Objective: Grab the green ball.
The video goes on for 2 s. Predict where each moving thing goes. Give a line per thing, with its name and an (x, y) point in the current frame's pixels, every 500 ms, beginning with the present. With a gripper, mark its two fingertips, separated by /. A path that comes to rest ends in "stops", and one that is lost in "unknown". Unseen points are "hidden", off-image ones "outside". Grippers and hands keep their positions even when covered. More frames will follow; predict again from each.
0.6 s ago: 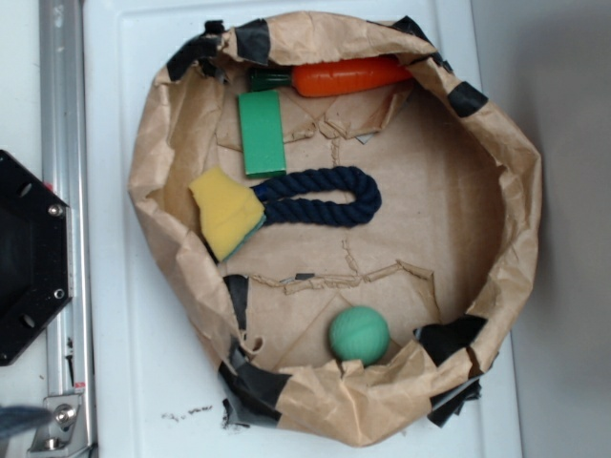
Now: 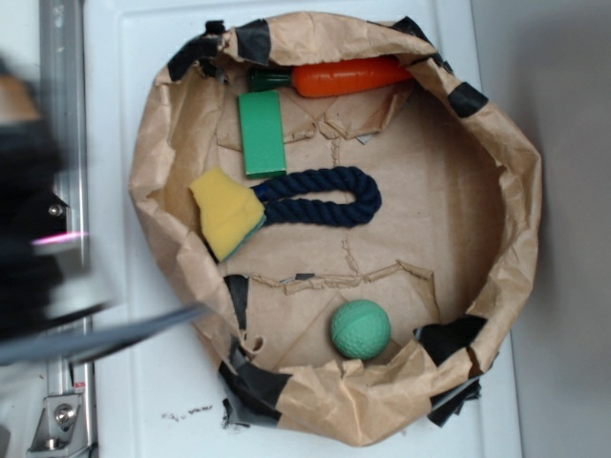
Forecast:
green ball: (360, 329) (357, 331) (361, 333) (329, 351) (305, 347)
black robot gripper: outside (292, 210)/(313, 304) (346, 284)/(420, 347) (301, 327)/(354, 374) (279, 321)/(325, 376)

